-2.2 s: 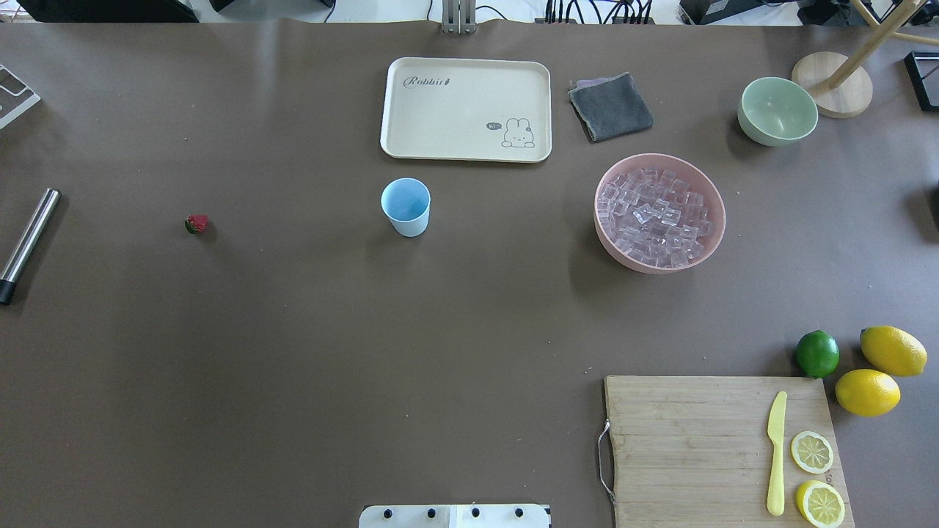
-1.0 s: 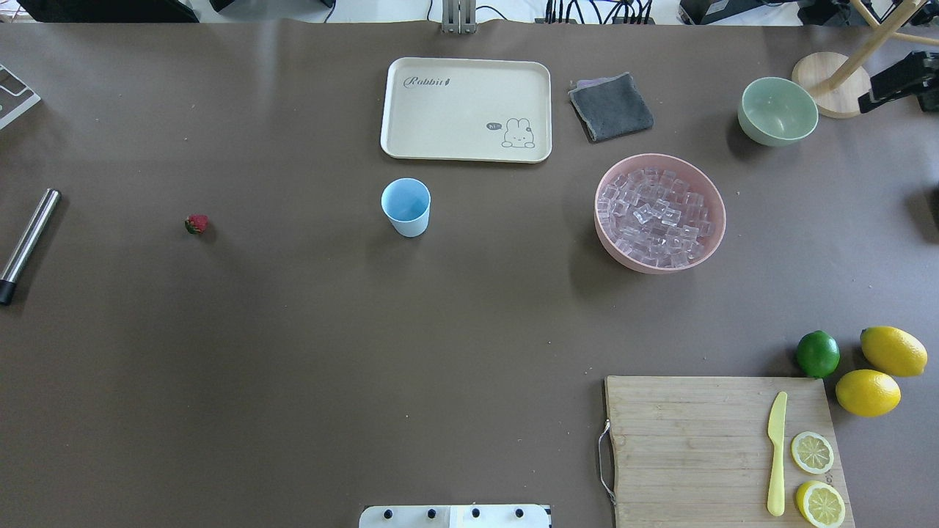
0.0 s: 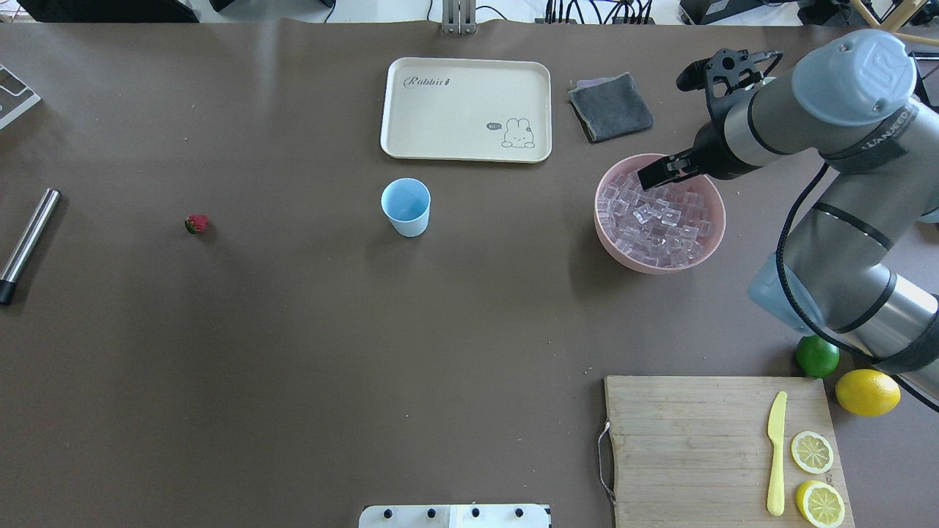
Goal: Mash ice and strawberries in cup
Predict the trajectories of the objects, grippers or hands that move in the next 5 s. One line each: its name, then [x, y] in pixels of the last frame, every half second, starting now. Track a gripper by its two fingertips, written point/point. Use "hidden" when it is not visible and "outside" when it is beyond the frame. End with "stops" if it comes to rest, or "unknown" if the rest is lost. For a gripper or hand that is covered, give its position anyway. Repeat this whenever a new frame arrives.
robot's right gripper: [645, 183]/[697, 168] [634, 204]/[679, 184] [634, 207]/[677, 180] [635, 208]/[674, 179] [639, 217]/[678, 187] [640, 222]/[675, 195] [639, 224]/[670, 200] [641, 221]/[661, 207] [643, 218]/[654, 210] [643, 217]/[654, 210] [637, 217]/[666, 197]

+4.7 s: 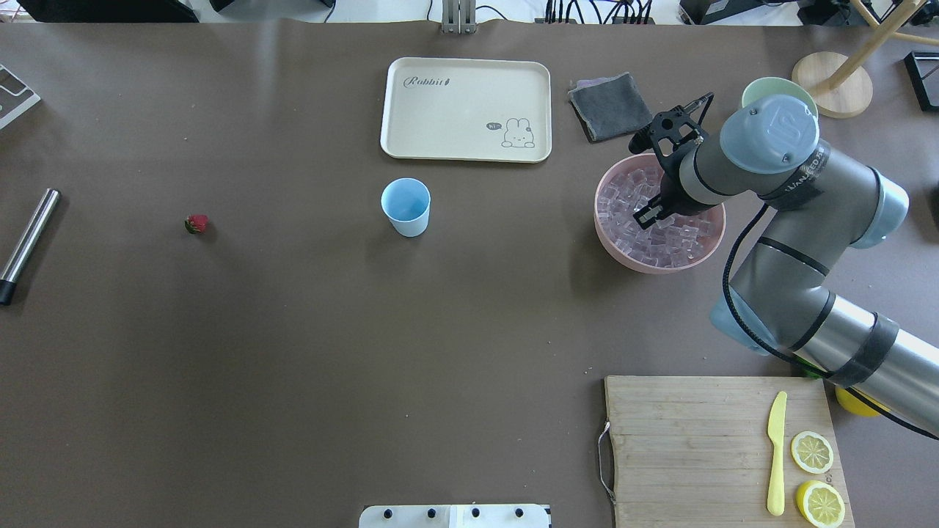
clear ice cube: [650, 217] [649, 215] [647, 212] [646, 211] [646, 211] [644, 209] [611, 183] [526, 179] hidden hidden hidden
robot's right gripper: [641, 218]/[656, 207] [636, 214]/[666, 193] [629, 211]/[659, 190] [628, 210]/[654, 192] [634, 207]/[646, 198] [634, 204]/[644, 197] [611, 178]/[622, 172] [509, 165]/[522, 162] [439, 186]/[453, 184] [408, 193]/[422, 192] [401, 194]/[415, 192]

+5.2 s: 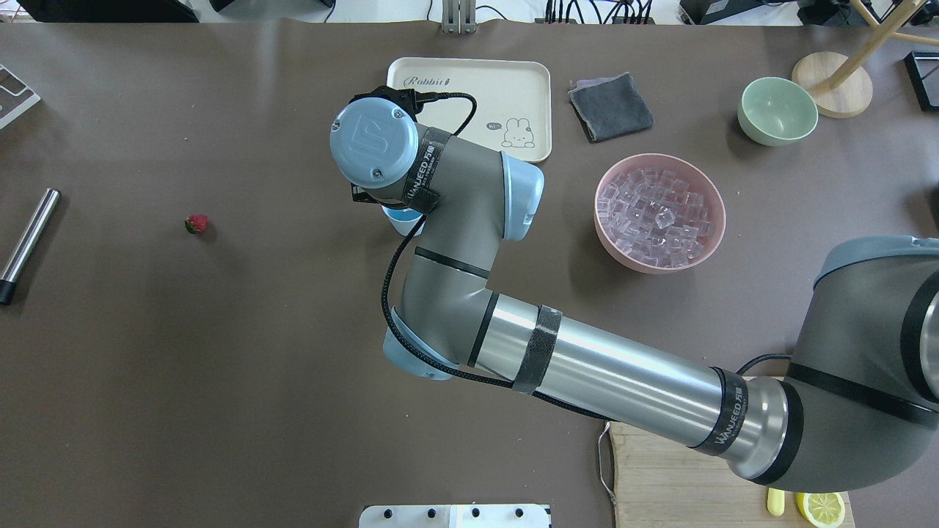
robot's left gripper: outside outside outside outside outside outside outside outside stops
robot's right gripper: [401, 195]/[414, 193] [403, 195]/[416, 193] [399, 193]/[424, 190] [398, 159]/[440, 154] [522, 163]/[562, 150] [636, 199]/[673, 180] [659, 213]/[694, 194] [656, 216]/[690, 197] [650, 222]/[683, 203] [651, 228]/[680, 212] [653, 228]/[675, 216]

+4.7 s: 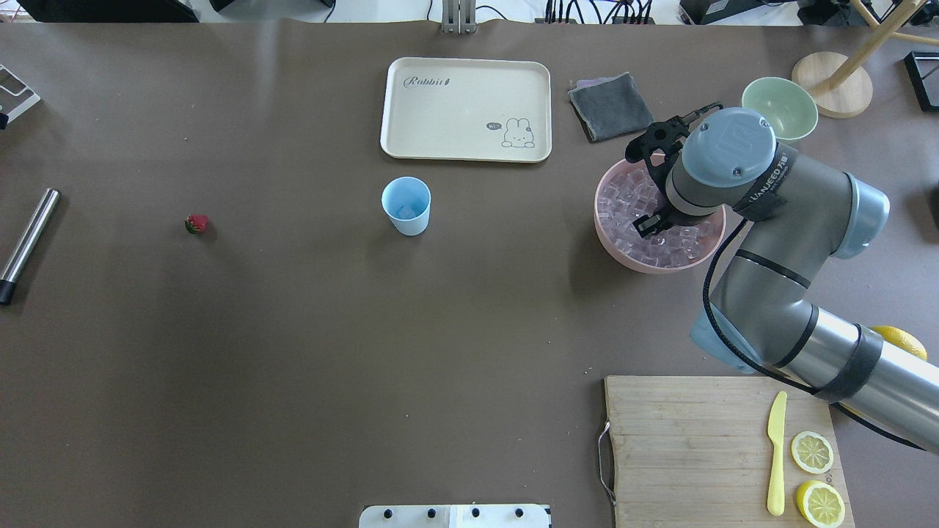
clear ice cube: [662, 226] [653, 214] [641, 200] [549, 187] [461, 180] hidden hidden hidden hidden hidden hidden
robot's right gripper: [653, 228]/[678, 214] [655, 225]/[669, 218] [633, 199]/[648, 192] [541, 170]/[557, 166] [449, 182]/[466, 180] [417, 206]/[433, 205] [401, 205]/[418, 204] [400, 203]/[417, 202] [400, 200]/[416, 198] [401, 196]/[418, 195] [389, 188]/[428, 186]

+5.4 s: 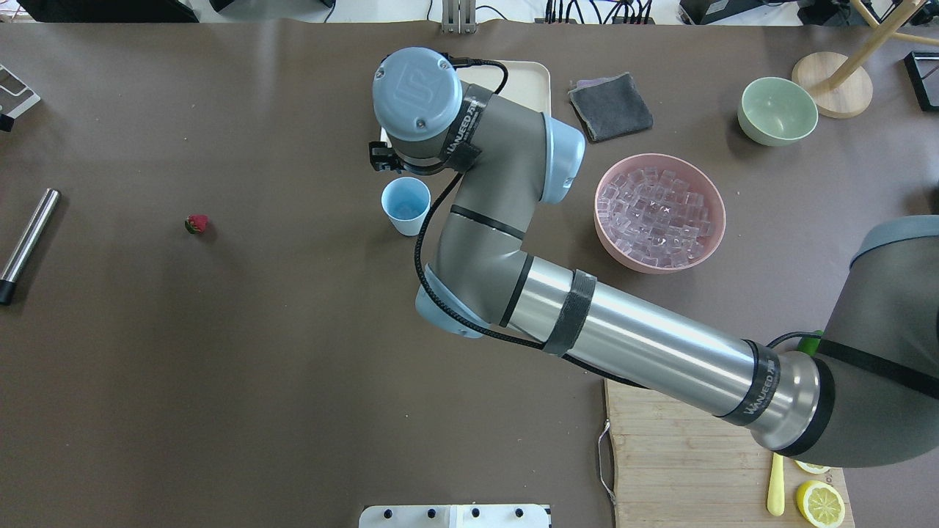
robot's right gripper: [404, 167]/[456, 163] [517, 172]/[566, 159] [603, 192]/[648, 172] [631, 208]/[672, 187] [618, 222]/[659, 200] [610, 229]/[651, 207] [610, 232]/[648, 211] [612, 231]/[645, 213] [617, 227]/[636, 218] stops

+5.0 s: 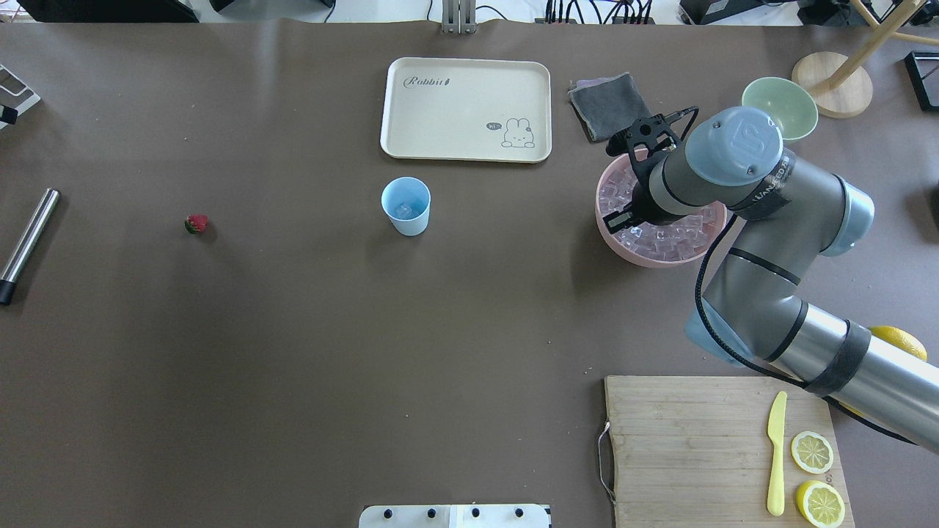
clear ice cube: [624, 226] [606, 195] [532, 170] [445, 176] [402, 190] [399, 201] [403, 204] [412, 208] stops
robot's left gripper: outside/[13, 116] outside/[13, 117] outside/[16, 122] outside/[34, 132] [18, 129]/[63, 143] [25, 131]/[70, 146] [25, 132]/[69, 147] [28, 130]/[71, 146] [49, 125]/[92, 142] [130, 144]/[169, 162] [177, 170]/[217, 191]
robot's right gripper: [618, 224]/[630, 218] [602, 196]/[615, 191] [530, 170]/[545, 166] [432, 170]/[448, 168] [403, 186]/[418, 185] [398, 193]/[413, 191] [393, 192]/[408, 190] [393, 193]/[411, 191] [397, 182]/[449, 176] [597, 131]/[654, 119] [869, 125]/[920, 103]

